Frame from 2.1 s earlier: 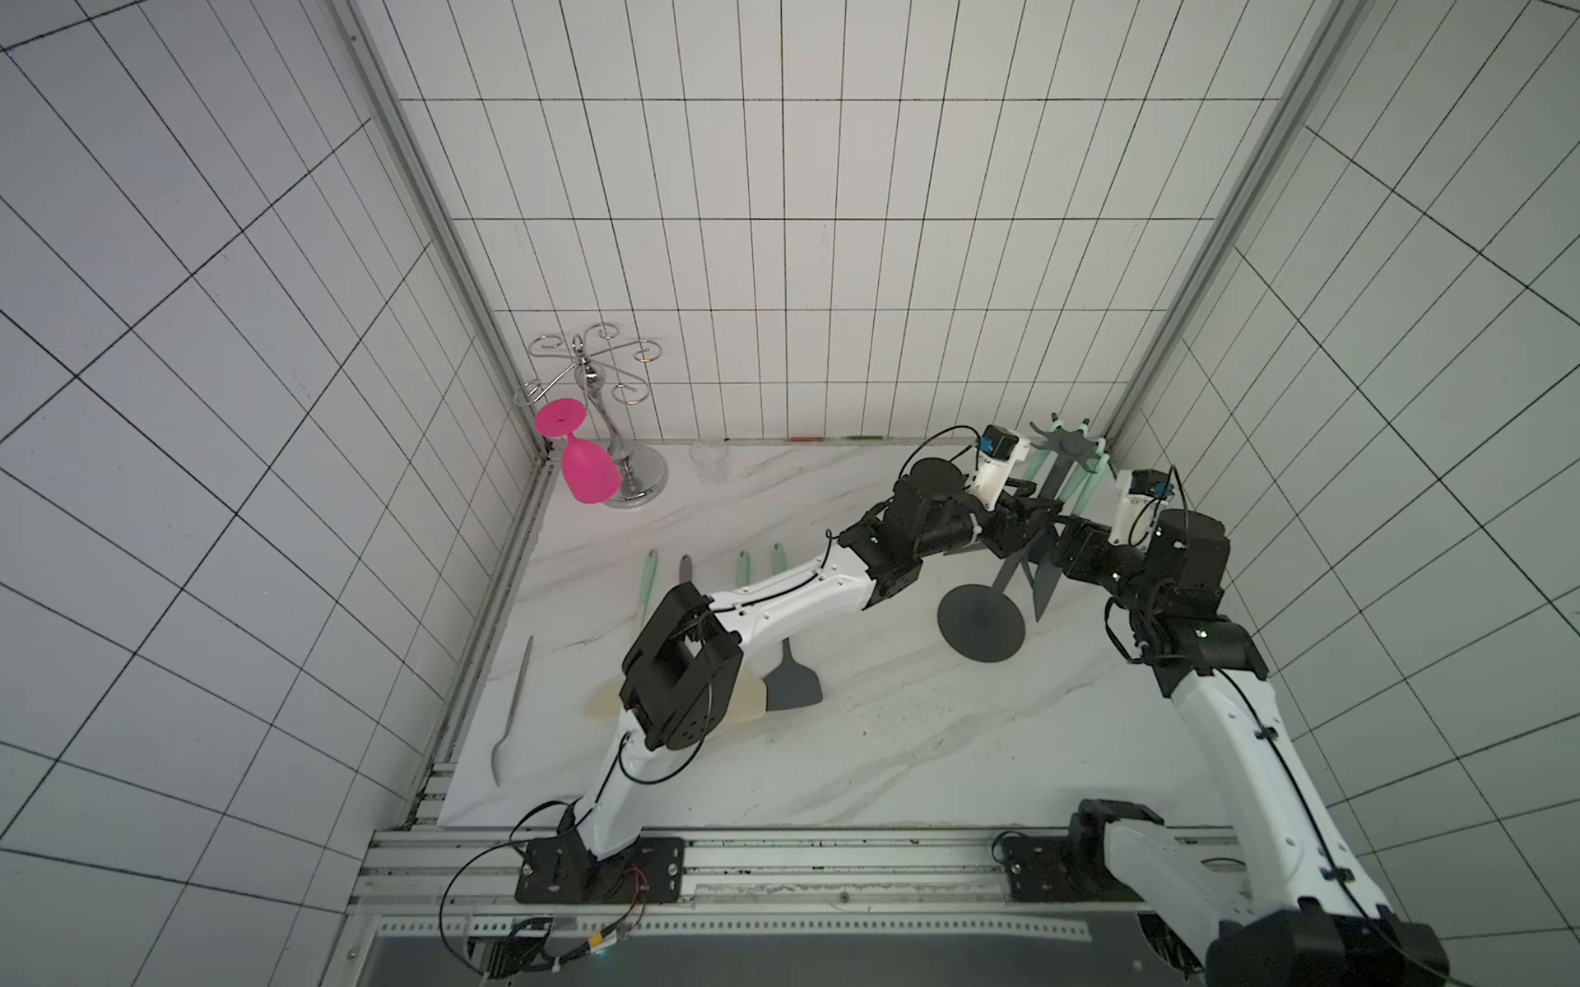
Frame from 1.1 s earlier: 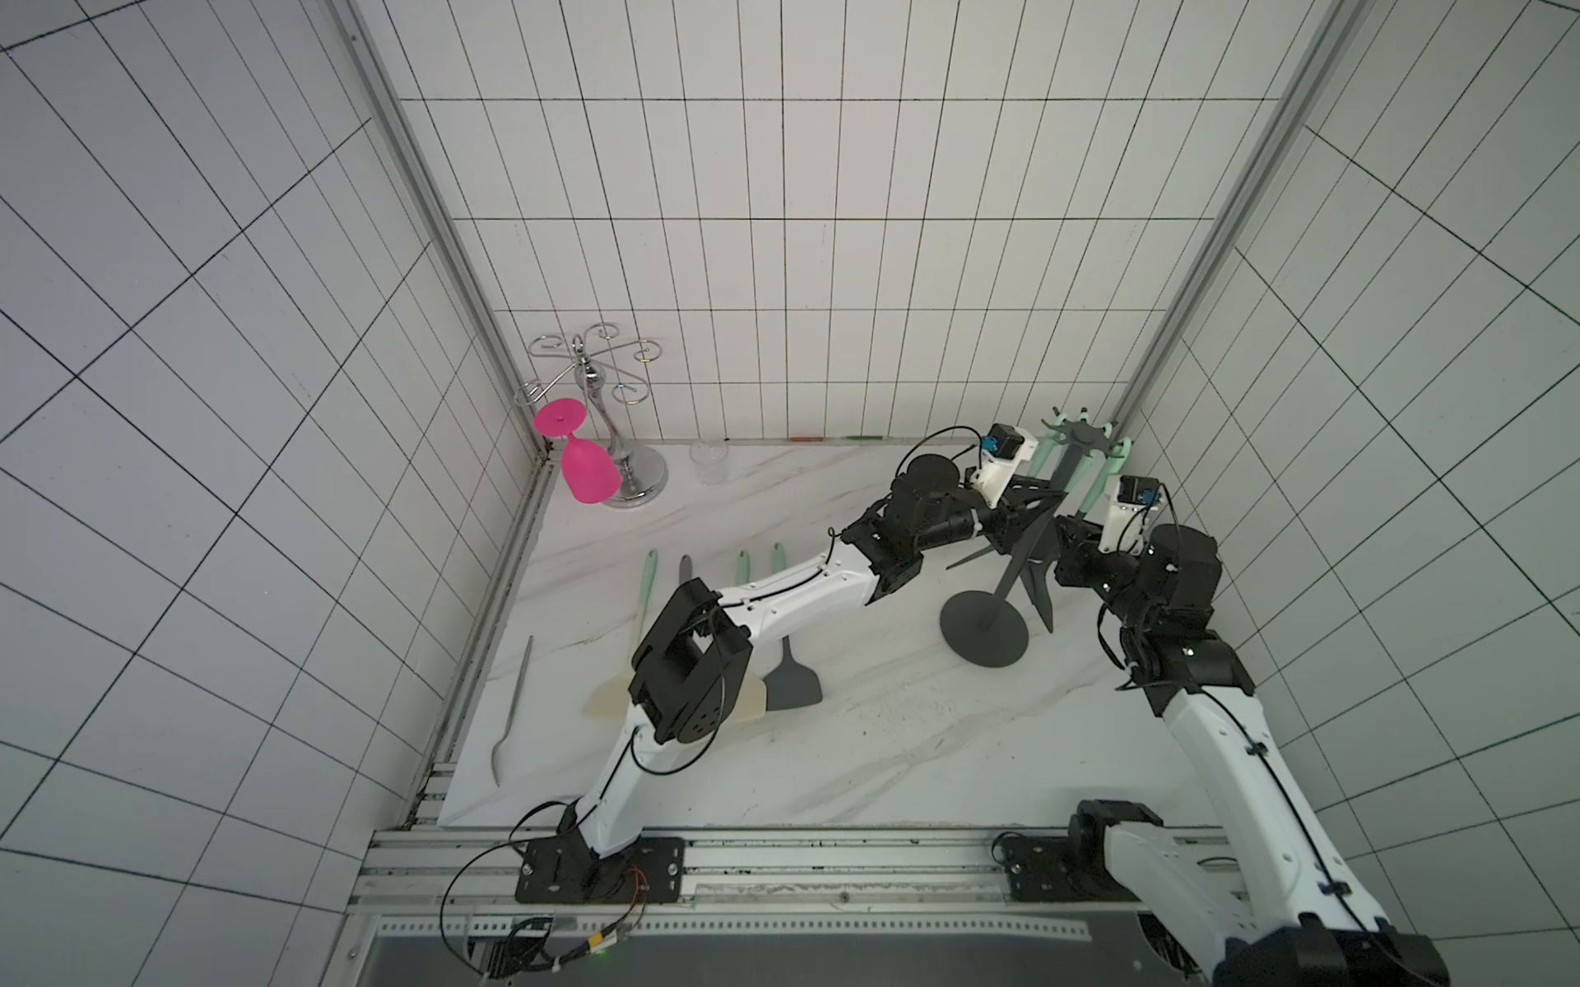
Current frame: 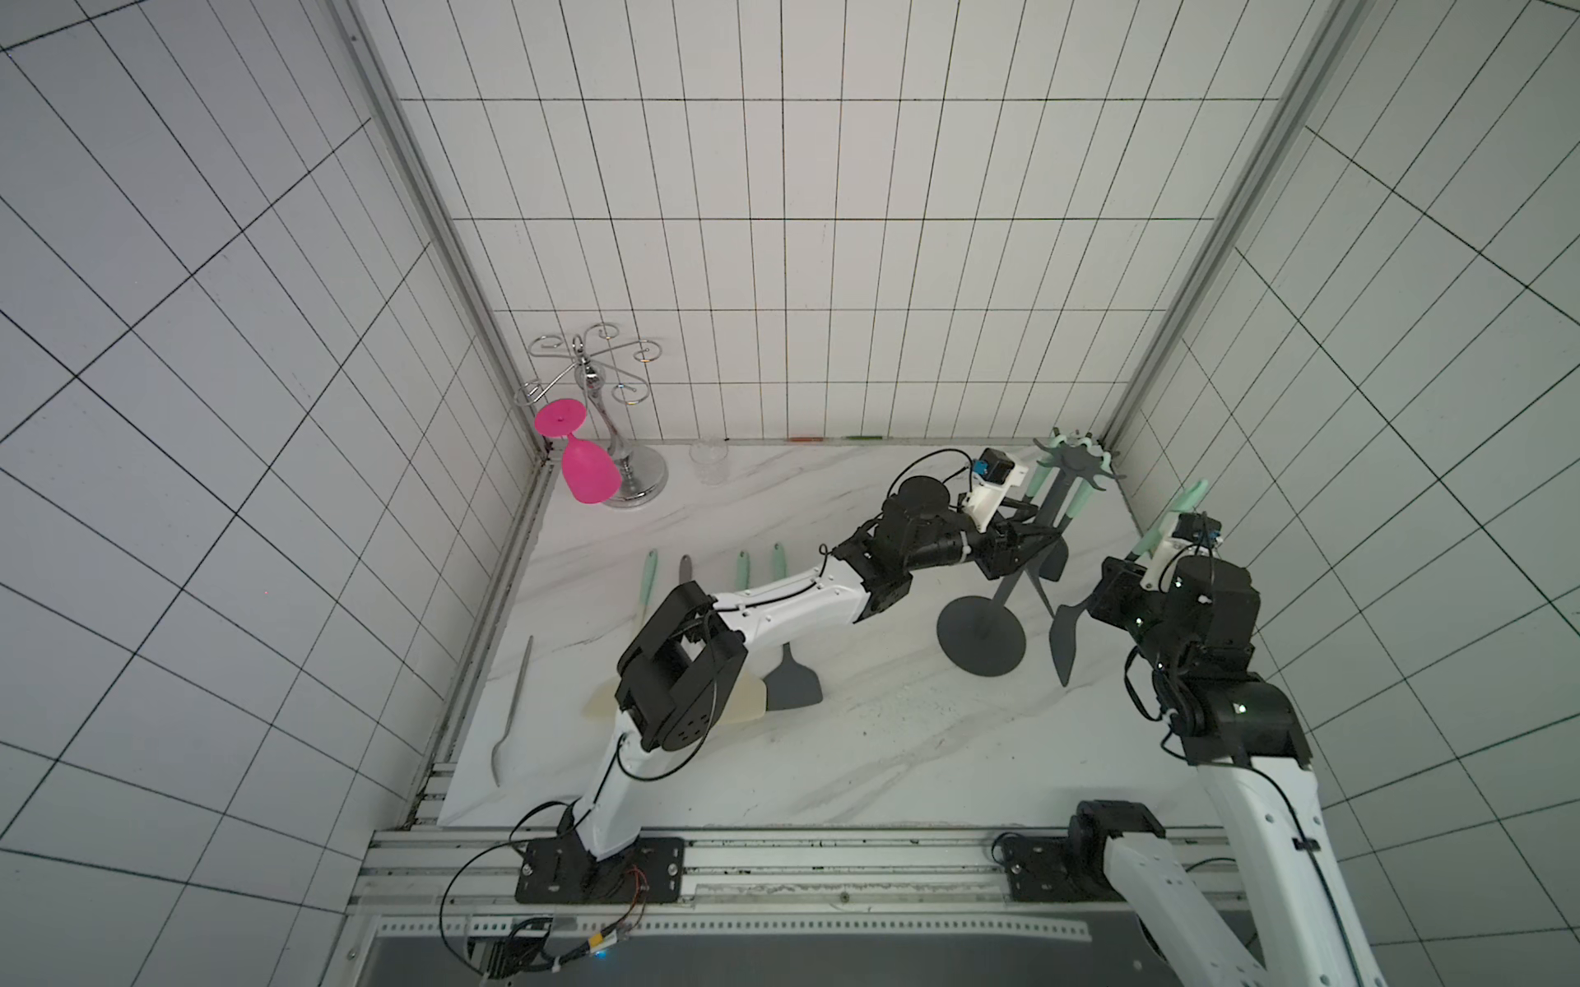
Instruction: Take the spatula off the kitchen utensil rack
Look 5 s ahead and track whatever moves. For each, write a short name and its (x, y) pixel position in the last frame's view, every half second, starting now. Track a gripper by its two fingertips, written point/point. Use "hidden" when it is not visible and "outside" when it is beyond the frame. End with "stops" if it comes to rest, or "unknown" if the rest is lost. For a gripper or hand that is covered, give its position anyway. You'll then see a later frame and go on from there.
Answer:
grey spatula with mint handle: (1111, 592) (1054, 634) (984, 667) (914, 686) (888, 673) (848, 670) (852, 690) (858, 690) (871, 677) (871, 648) (845, 638)
robot's left gripper: (1039, 511)/(1058, 532) (1001, 526)/(1024, 553) (890, 567)/(916, 589) (872, 574)/(898, 584) (869, 568)/(876, 570) (829, 553)/(832, 558) (836, 561)/(837, 568) (835, 558)/(836, 564) (730, 510)/(768, 520) (685, 541)/(730, 543) (685, 545)/(730, 547)
robot's right gripper: (1105, 562)/(1113, 565) (1050, 599)/(1057, 600) (975, 645)/(980, 642) (885, 665)/(891, 660) (865, 660)/(883, 643) (854, 644)/(864, 624) (839, 662)/(842, 642) (825, 657)/(825, 652) (868, 620)/(873, 618) (859, 594)/(865, 593) (838, 590)/(844, 590)

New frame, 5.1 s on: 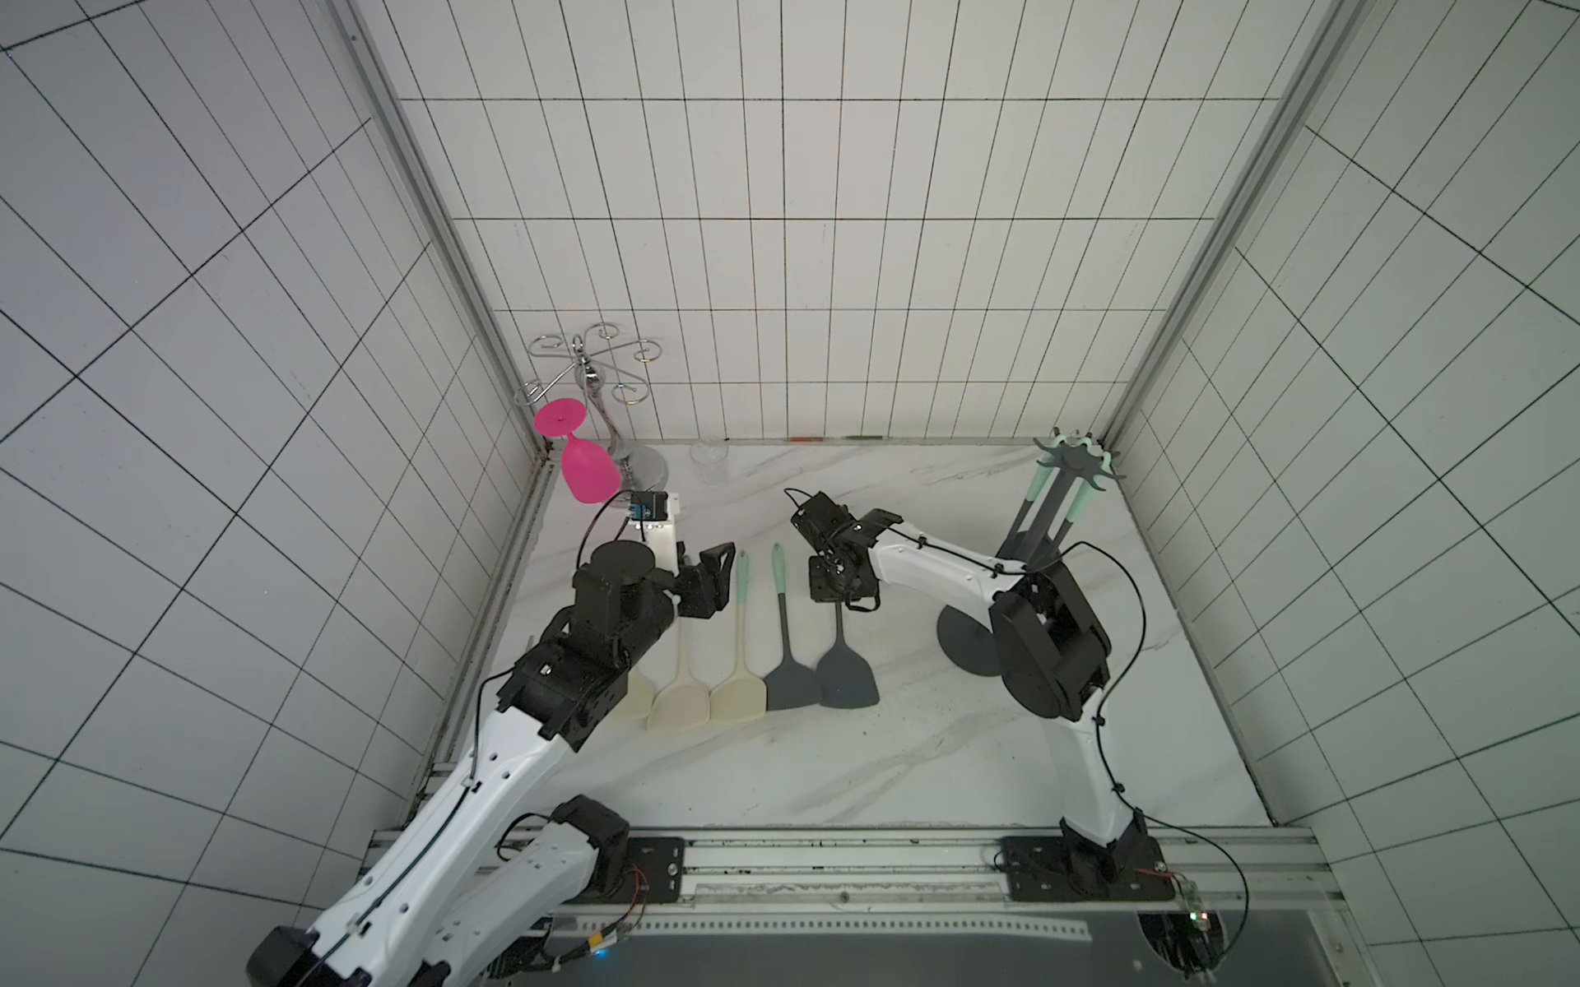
grey spatula with mint handle: (1039, 545) (1039, 545) (1039, 545) (1039, 545) (1039, 545) (1039, 545) (1012, 528) (997, 521) stops
robot's left gripper: (685, 546)/(730, 548) (688, 551)/(732, 552) (702, 549)/(746, 552) (847, 547)/(886, 566) (968, 511)/(1003, 536) (1019, 504)/(1052, 532) (1032, 496)/(1064, 522) (1046, 497)/(1063, 513) (1029, 497)/(1051, 519) (1023, 508)/(1042, 529) (1033, 518)/(1036, 520)
robot's right gripper: (834, 589)/(840, 589) (827, 586)/(851, 586) (834, 519)/(861, 515) (967, 500)/(1006, 491) (1137, 517)/(1189, 529) (1080, 558)/(1109, 579) (1060, 519)/(1090, 532) (1045, 507)/(1077, 515) (1072, 514)/(1107, 529) (1103, 451)/(1139, 468) (1064, 424)/(1098, 437)

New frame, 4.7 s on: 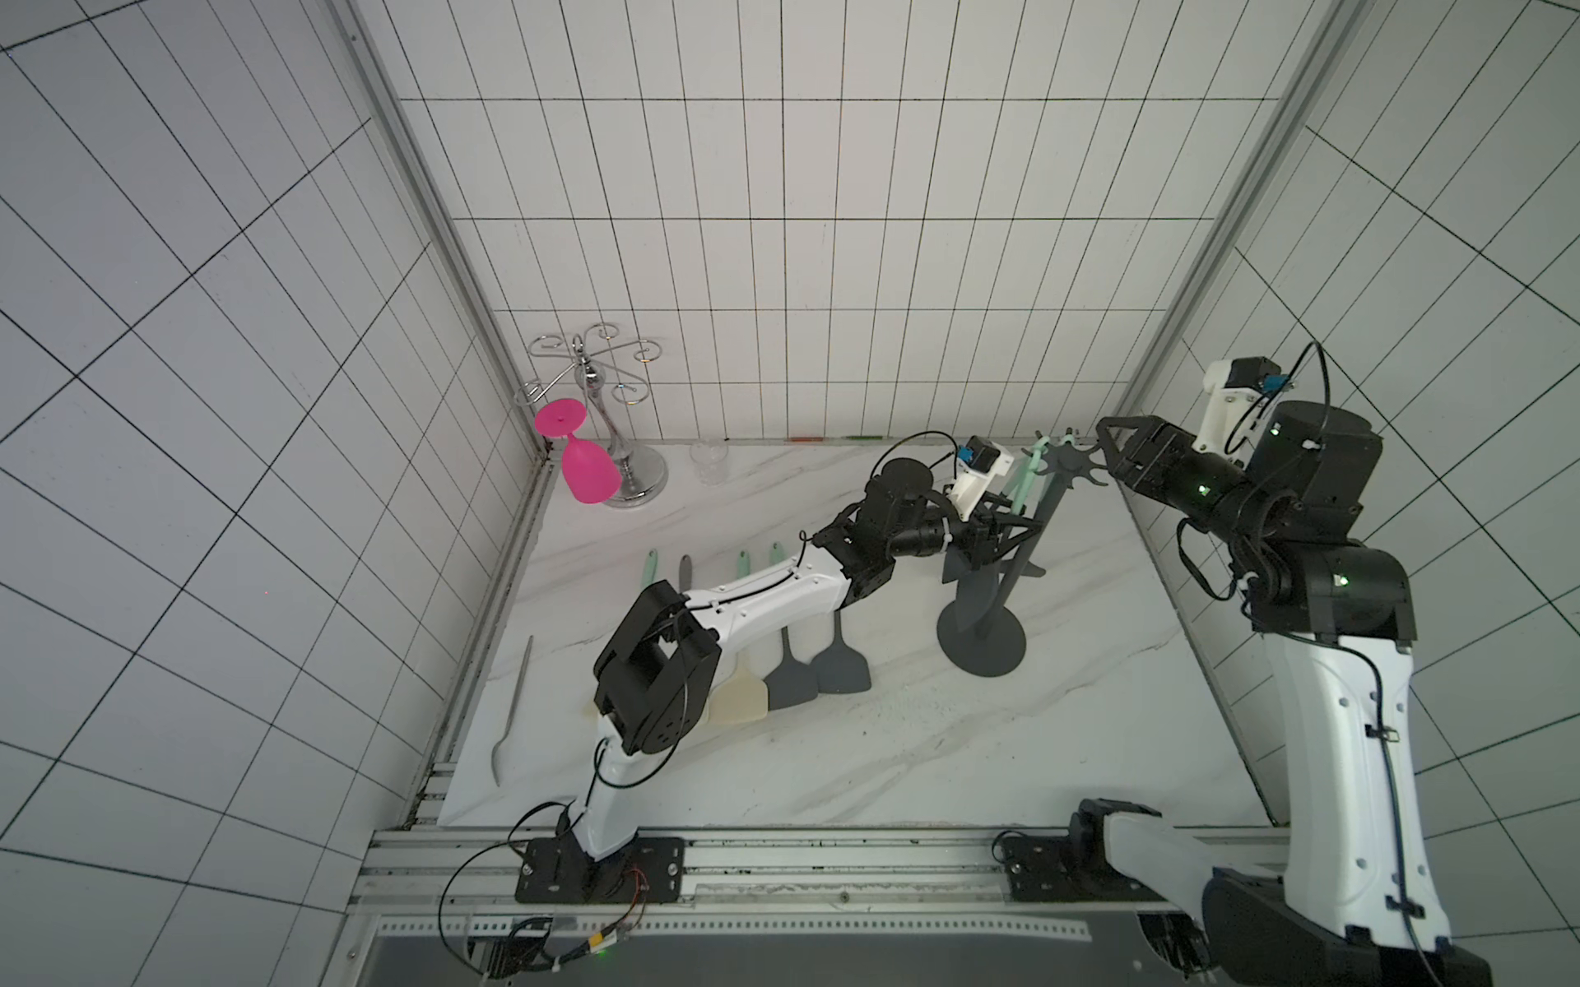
grey spatula with mint handle: (992, 543) (994, 548) (986, 551) (970, 553) (965, 538) (943, 543) (896, 558) (825, 553) (776, 555) stops
robot's left gripper: (1026, 511)/(1040, 526) (1032, 516)/(1035, 519) (1022, 517)/(1025, 520) (1005, 510)/(1008, 513) (989, 475)/(993, 478) (965, 486)/(968, 489) (917, 499)/(921, 502) (831, 484)/(835, 485) (769, 490)/(773, 490) (753, 497)/(757, 497) (749, 501)/(754, 500)
robot's right gripper: (1100, 423)/(1135, 440) (1058, 426)/(1093, 437) (1057, 438)/(1093, 444) (1049, 436)/(1085, 441) (1048, 433)/(1087, 438) (1050, 438)/(1090, 447) (1064, 431)/(1104, 443) (1033, 443)/(1071, 438) (833, 552)/(873, 523) (780, 586)/(819, 562) (797, 597)/(801, 595)

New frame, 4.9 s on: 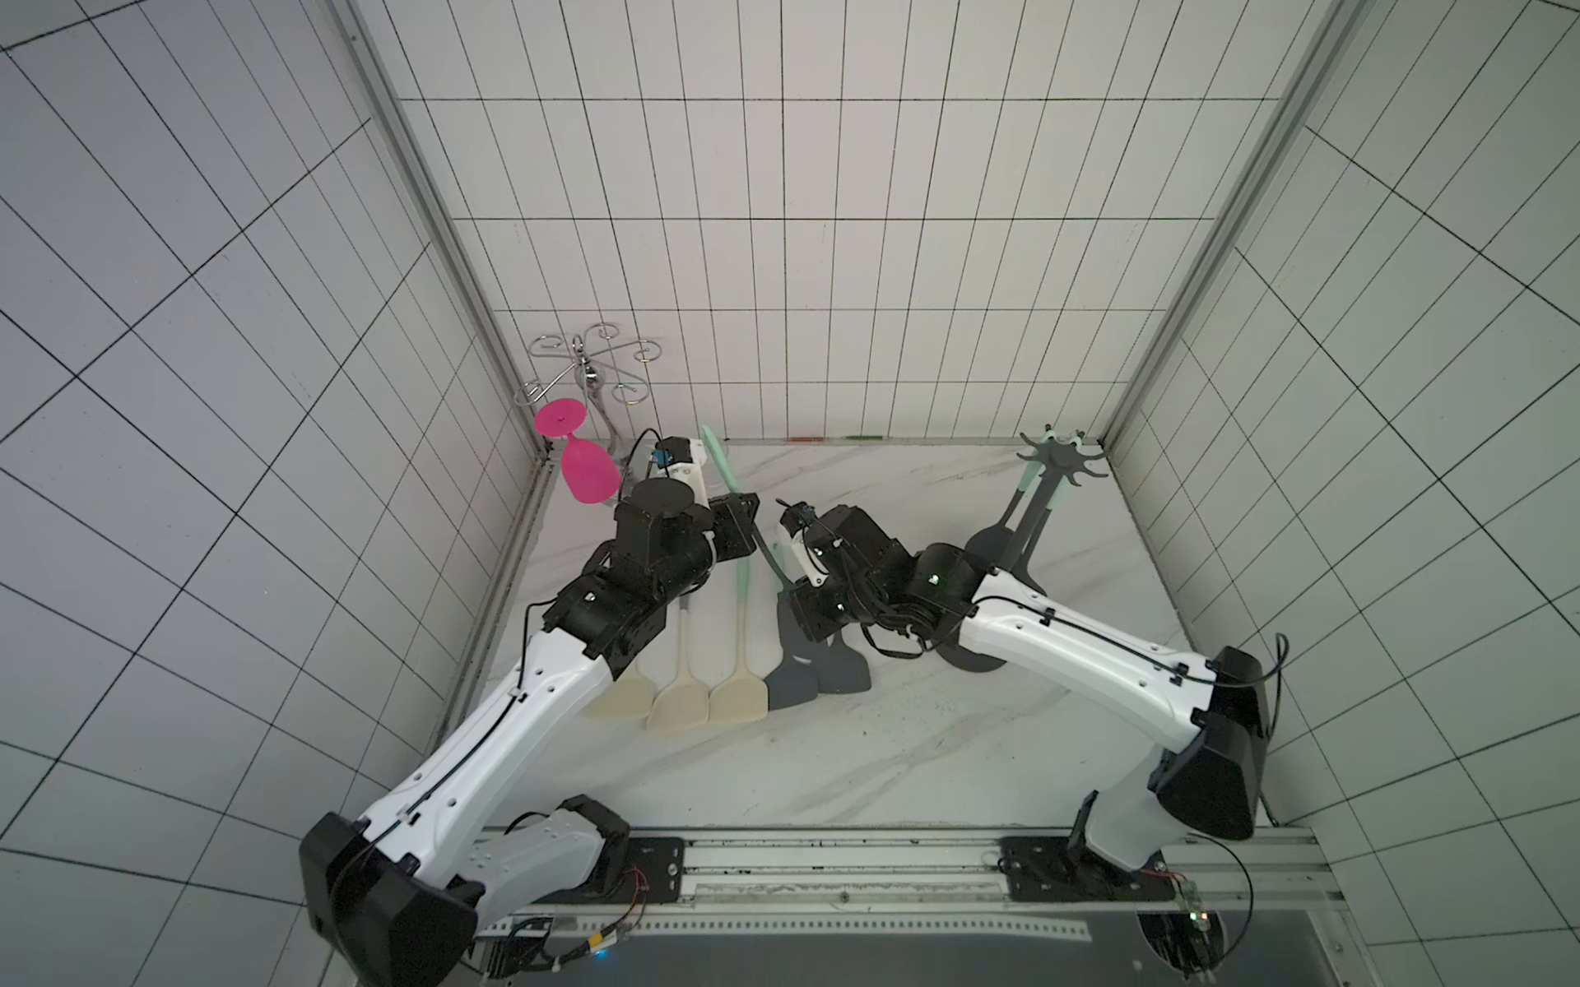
grey spatula with mint handle: (773, 565) (804, 564) (831, 561) (837, 552) (835, 549) (868, 573) (895, 611) (895, 620) (892, 605) stops
robot's left gripper: (749, 500)/(753, 499) (745, 507)/(775, 503) (810, 535)/(822, 530) (815, 523)/(831, 520) (836, 527)/(837, 527) (858, 533)/(860, 533) (906, 591)/(907, 591) (895, 595)/(897, 595) (881, 592)/(900, 591) (909, 542)/(929, 544) (991, 512)/(1011, 526)
robot's right gripper: (790, 603)/(796, 599) (842, 589)/(846, 588) (837, 596)/(841, 595) (845, 588)/(849, 588) (844, 592)/(850, 592) (889, 577)/(919, 560) (981, 589)/(1020, 578) (1019, 589)/(1065, 587) (1070, 559)/(1122, 580) (1051, 525)/(1088, 535) (1038, 525)/(1066, 526)

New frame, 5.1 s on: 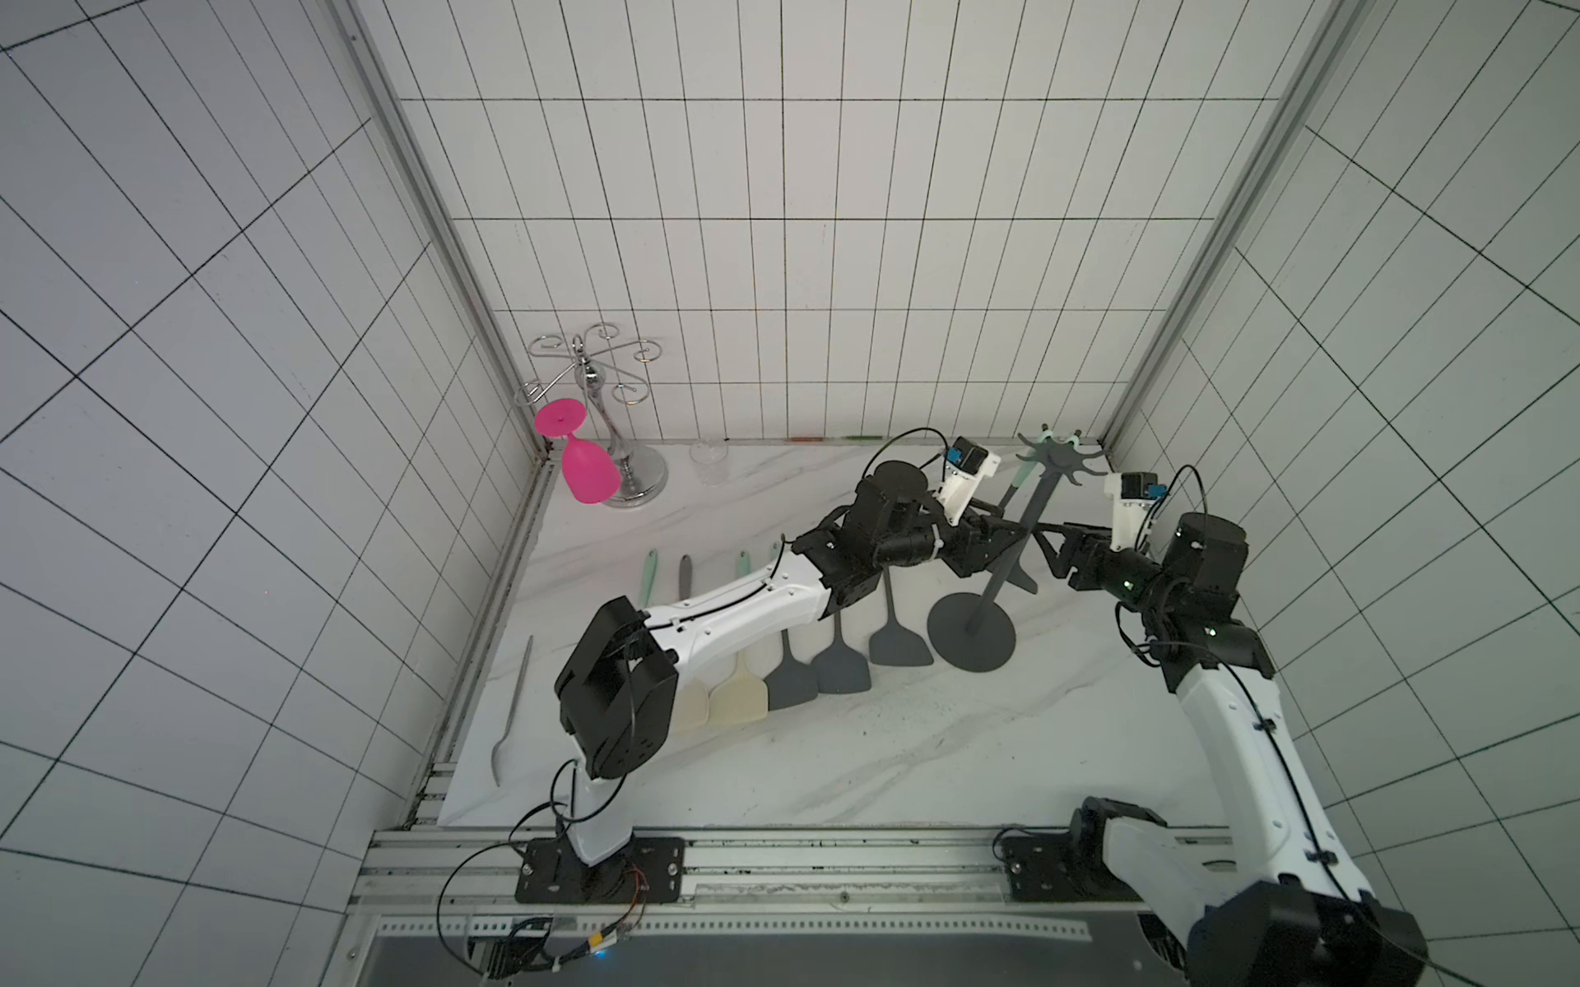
grey spatula with mint handle: (1030, 538) (1037, 535) (1046, 535) (1058, 542) (1070, 532) (1074, 528) (1068, 560) (1042, 604) (1015, 648) (969, 653) (919, 650)
grey spatula with mint handle: (1002, 526) (1004, 522) (1009, 521) (1019, 519) (1009, 494) (1002, 477) (1014, 509) (1012, 518) stops
dark grey utensil rack: (1007, 560) (1010, 560) (1013, 563) (1015, 565) (1010, 541) (1007, 526) (1005, 537) stops
robot's left gripper: (1004, 514)/(1024, 530) (1038, 495)/(1054, 509) (1048, 499)/(1055, 507) (1052, 498)/(1058, 505) (1052, 467)/(1057, 474) (1042, 450)/(1048, 456) (1032, 481)/(1049, 503) (1007, 478)/(1033, 508) (938, 511)/(966, 539) (873, 544)/(903, 558) (873, 547)/(902, 549)
robot's right gripper: (1035, 526)/(1064, 526) (1027, 523)/(1056, 521) (1029, 520)/(1035, 519) (1056, 522)/(1062, 522) (1078, 505)/(1084, 506) (1074, 505)/(1080, 507) (1092, 532)/(1098, 535) (1084, 575)/(1090, 578) (1028, 611)/(1033, 612) (952, 664)/(957, 661) (887, 647)/(892, 642)

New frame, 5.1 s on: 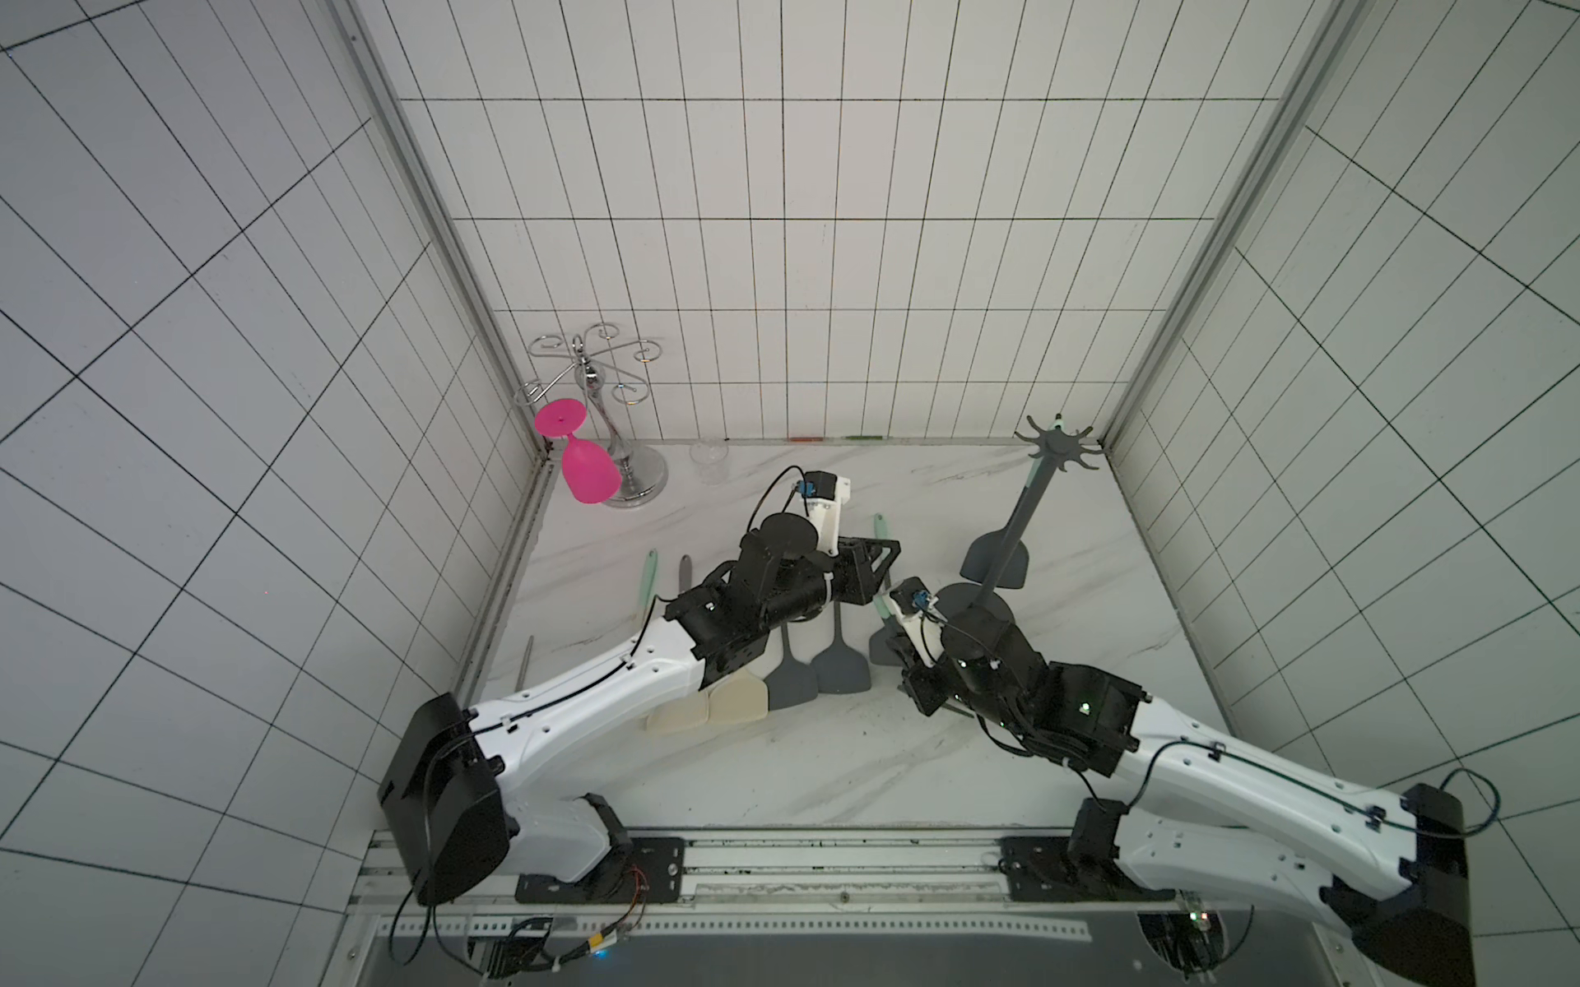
grey spatula with mint handle: (908, 649) (867, 640) (858, 656) (854, 676) (1012, 577) (1190, 583) (1133, 646) (1077, 631) (1052, 627) stops
robot's left gripper: (881, 545)/(895, 546) (852, 513)/(857, 516) (866, 539)/(868, 545) (865, 540)/(866, 547) (792, 485)/(820, 513) (788, 497)/(818, 514) (795, 510)/(824, 525) (804, 517)/(832, 529) (810, 523)/(836, 533) stops
robot's right gripper: (890, 641)/(896, 636) (877, 619)/(898, 597) (843, 638)/(847, 624) (824, 652)/(825, 646) (983, 538)/(991, 532) (1199, 518)/(1214, 519) (1136, 606)/(1145, 609) (1064, 597)/(1072, 599) (1037, 596)/(1044, 597) (1029, 598)/(1044, 599) (1044, 567)/(1063, 568)

